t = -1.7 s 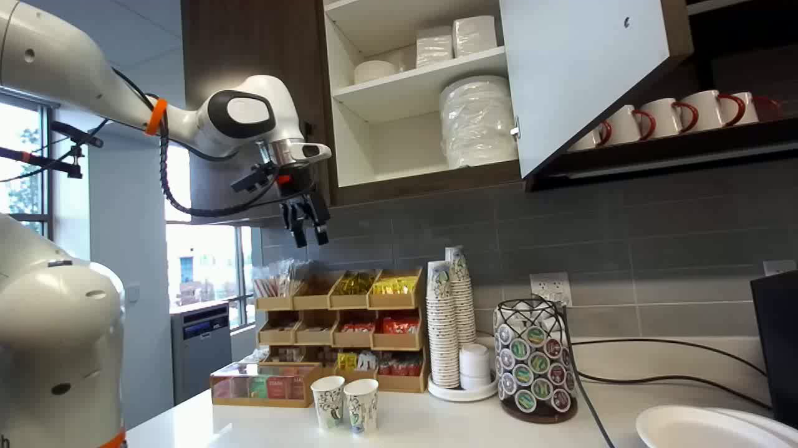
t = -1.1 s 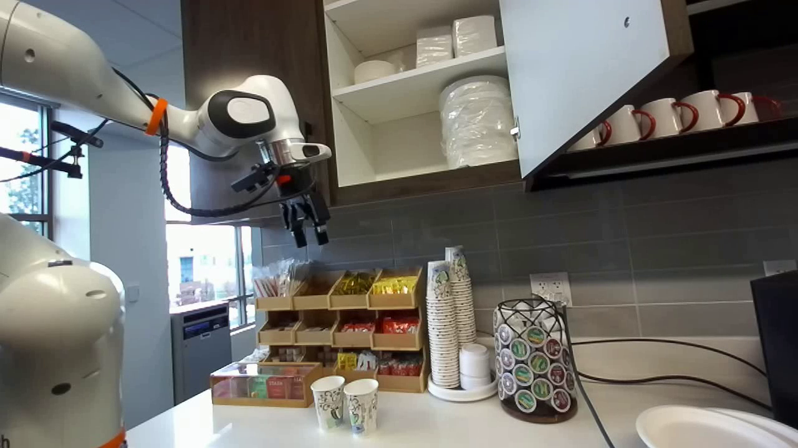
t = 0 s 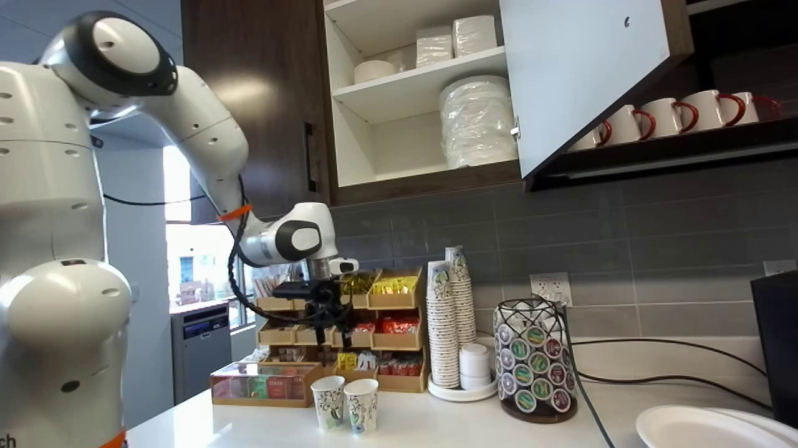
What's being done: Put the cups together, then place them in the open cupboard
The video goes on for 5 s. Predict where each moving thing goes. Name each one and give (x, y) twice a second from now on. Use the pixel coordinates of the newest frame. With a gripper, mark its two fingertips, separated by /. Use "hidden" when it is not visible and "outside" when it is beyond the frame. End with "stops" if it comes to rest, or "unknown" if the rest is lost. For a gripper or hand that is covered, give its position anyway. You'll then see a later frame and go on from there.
patterned paper cup: (362, 406) (362, 406) (362, 406) (362, 406) (362, 406) (362, 406) (366, 400) (367, 377) (345, 349) (322, 351) (322, 358)
gripper: (348, 346)/(323, 343) (354, 364)/(329, 360) (353, 370)/(329, 365) (369, 382)/(343, 377) (382, 390)/(356, 385) (386, 399)/(369, 395) (379, 401)/(377, 400) (385, 363)/(384, 363) (353, 336)/(352, 336) (335, 342)/(334, 342) (334, 354)/(333, 354)

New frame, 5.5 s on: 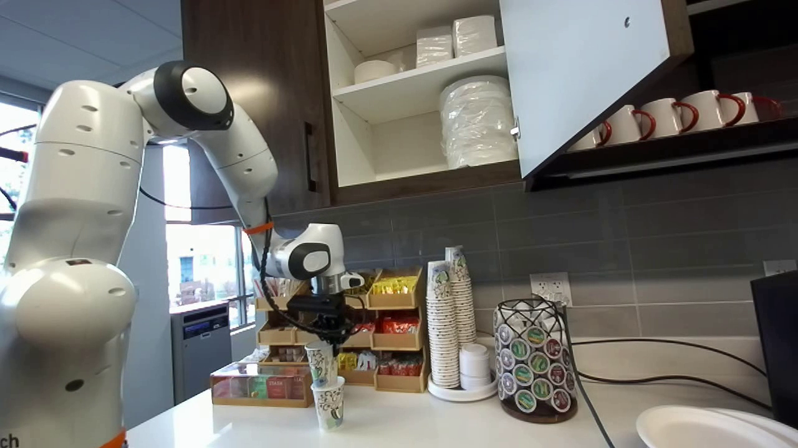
patterned paper cup: (322, 365) (317, 377) (329, 395) (328, 401) (330, 403) (343, 412) (344, 425) stops
patterned paper cup: (329, 402) (324, 405) (330, 405) (328, 404) (329, 406) (339, 414) (341, 424) stops
gripper: (336, 355)/(335, 355) (332, 368)/(331, 368) (342, 378)/(325, 375) (352, 386)/(323, 382) (370, 405)/(339, 402) (386, 412)/(354, 411) (387, 419)/(354, 419) (402, 384)/(368, 394) (361, 370)/(327, 379) (360, 369)/(326, 378) (348, 388)/(315, 399)

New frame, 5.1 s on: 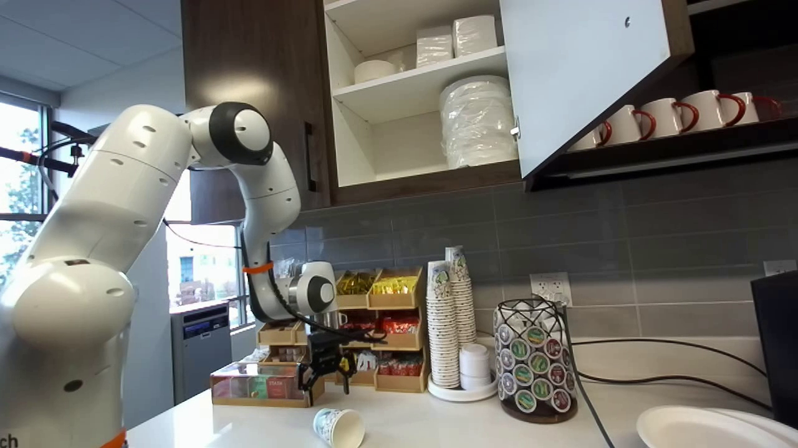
patterned paper cup: (339, 427) (340, 427) (340, 428) (345, 413) (353, 389) (362, 364) (367, 351) (381, 315) (390, 297) (394, 280) (398, 264)
patterned paper cup: (337, 427) (337, 427) (338, 427) (343, 412) (353, 386) (362, 361) (366, 347) (379, 312) (389, 295) (393, 278) (397, 261)
gripper: (346, 392)/(314, 403) (341, 407)/(310, 419) (341, 413)/(313, 425) (341, 417)/(319, 426) (360, 382)/(339, 392) (369, 345)/(348, 355) (373, 334)/(352, 344) (386, 297)/(368, 306) (394, 279)/(376, 290) (396, 273)/(378, 284) (400, 248)/(381, 259)

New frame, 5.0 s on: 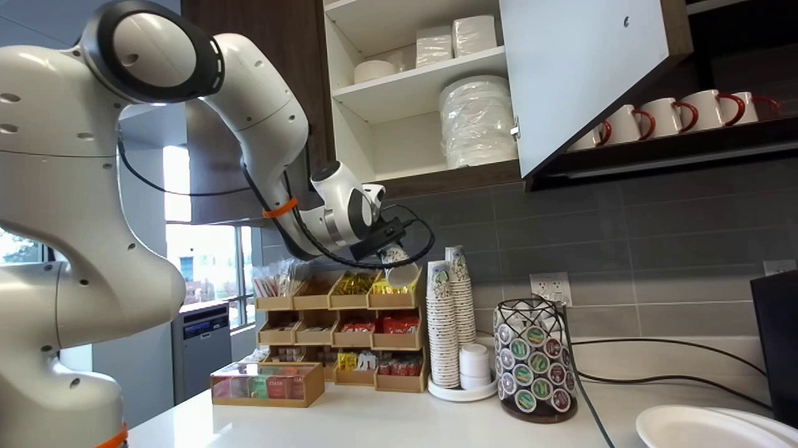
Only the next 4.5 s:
patterned paper cup: (398, 264) (388, 222) (373, 194) (360, 170) (360, 162) (368, 163) (376, 164) stops
patterned paper cup: (397, 261) (387, 220) (372, 191) (358, 167) (359, 160) (368, 161) (376, 162) stops
gripper: (400, 248)/(381, 259) (395, 205)/(375, 216) (381, 178)/(360, 187) (364, 154)/(343, 162) (358, 128)/(339, 135) (365, 140)/(346, 145) (379, 149)/(361, 154) (385, 150)/(361, 158) (391, 137)/(368, 147) (387, 133)/(362, 144)

